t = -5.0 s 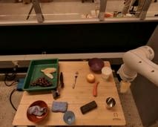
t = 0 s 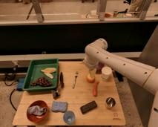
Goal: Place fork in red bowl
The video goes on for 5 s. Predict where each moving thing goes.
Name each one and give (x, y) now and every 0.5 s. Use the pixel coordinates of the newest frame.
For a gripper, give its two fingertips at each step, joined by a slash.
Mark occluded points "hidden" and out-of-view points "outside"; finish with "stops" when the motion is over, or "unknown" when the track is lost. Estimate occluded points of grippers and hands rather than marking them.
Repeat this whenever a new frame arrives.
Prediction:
robot's right gripper: (91, 78)/(81, 65) (88, 78)/(78, 66) (85, 78)/(74, 67) (84, 79)/(74, 68) (83, 79)/(73, 69) (83, 79)/(73, 69) (82, 80)/(72, 70) (82, 80)/(72, 70) (81, 80)/(71, 71) (82, 81)/(71, 72) (81, 81)/(71, 73)

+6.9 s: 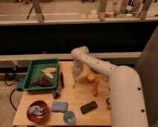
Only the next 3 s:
robot's right gripper: (79, 82)/(70, 76) (80, 84)/(67, 78) (80, 84)/(67, 78) (78, 83)/(70, 80) (74, 82)/(73, 81) (74, 82)/(73, 82) (74, 80)/(73, 80)

